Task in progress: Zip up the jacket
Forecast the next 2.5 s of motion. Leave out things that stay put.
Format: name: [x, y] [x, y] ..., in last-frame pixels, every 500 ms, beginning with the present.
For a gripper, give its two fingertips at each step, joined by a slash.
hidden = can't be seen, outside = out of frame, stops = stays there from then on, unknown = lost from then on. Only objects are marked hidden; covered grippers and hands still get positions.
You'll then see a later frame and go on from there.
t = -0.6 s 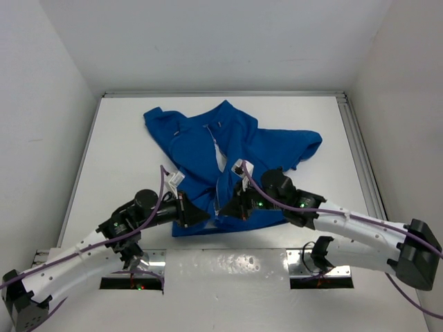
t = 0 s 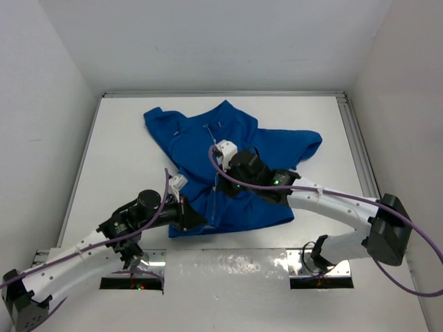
blue zip jacket: [228, 167] [230, 166] [231, 162] [236, 159] [245, 158] [246, 159]
robot's left gripper: [206, 220]/[207, 221] [190, 197]/[192, 198] [156, 184]/[158, 184] [157, 182]/[161, 182] [149, 172]/[170, 171] [167, 168]/[188, 169]
robot's right gripper: [218, 185]/[218, 185] [256, 98]/[256, 98] [279, 61]/[279, 61] [299, 63]/[299, 63] [276, 103]/[300, 108] [277, 167]/[298, 162]

